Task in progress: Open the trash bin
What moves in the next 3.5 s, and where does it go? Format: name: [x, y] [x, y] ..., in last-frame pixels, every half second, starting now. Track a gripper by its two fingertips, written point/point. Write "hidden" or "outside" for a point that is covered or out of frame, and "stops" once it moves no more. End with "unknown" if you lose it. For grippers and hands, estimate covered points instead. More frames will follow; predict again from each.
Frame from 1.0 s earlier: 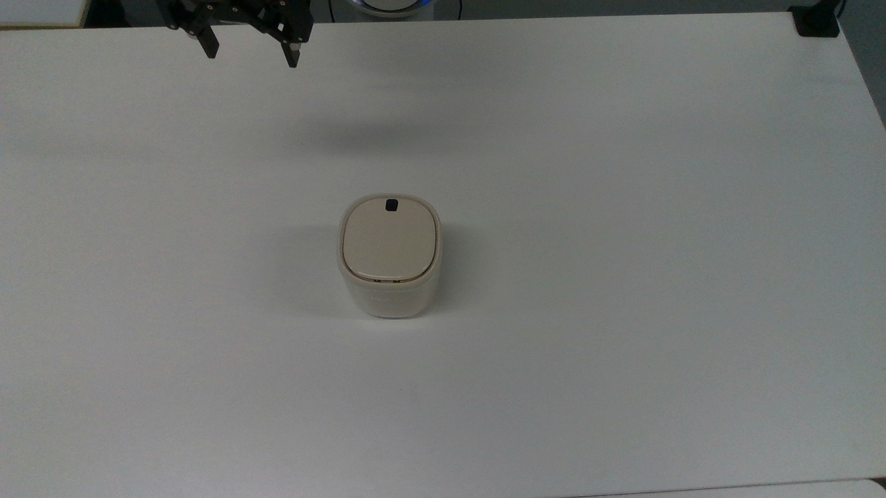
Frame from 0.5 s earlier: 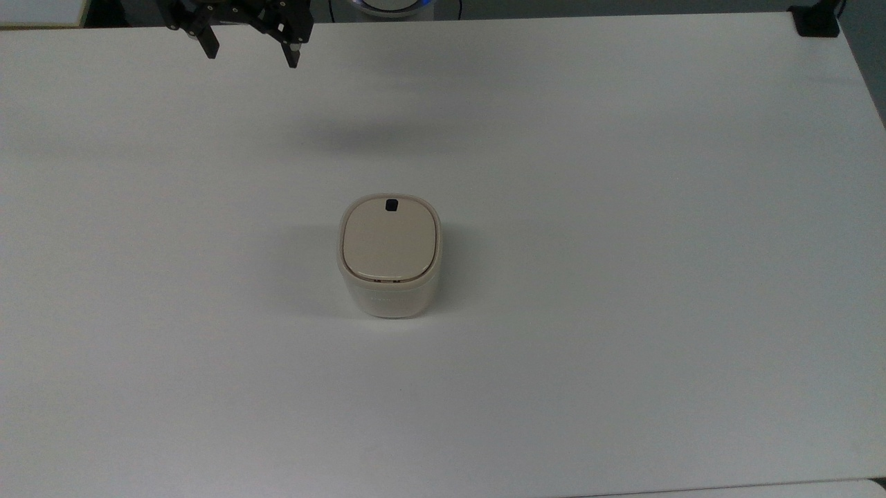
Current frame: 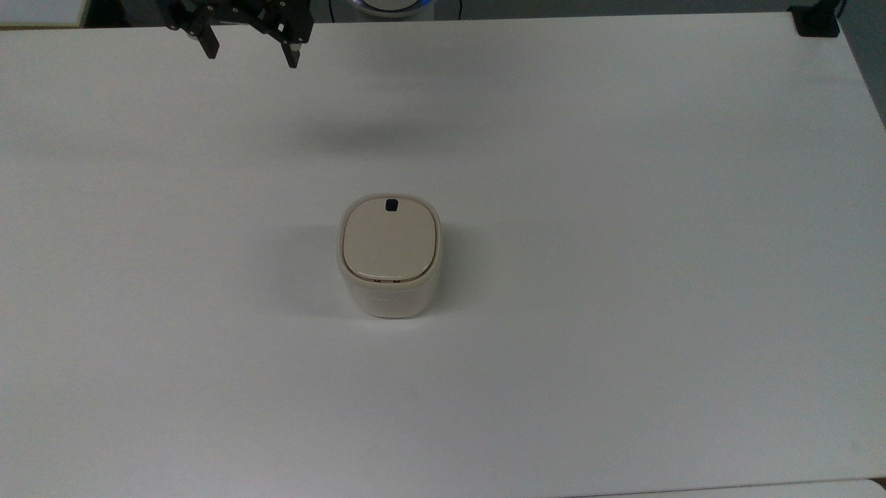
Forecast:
gripper: [221, 55]/[293, 63] [221, 56]/[294, 64] [241, 66]/[282, 67] [284, 112]/[284, 112] [343, 208]/[344, 208] [366, 221]/[366, 221] [387, 228]/[387, 228] [338, 156]/[341, 156]

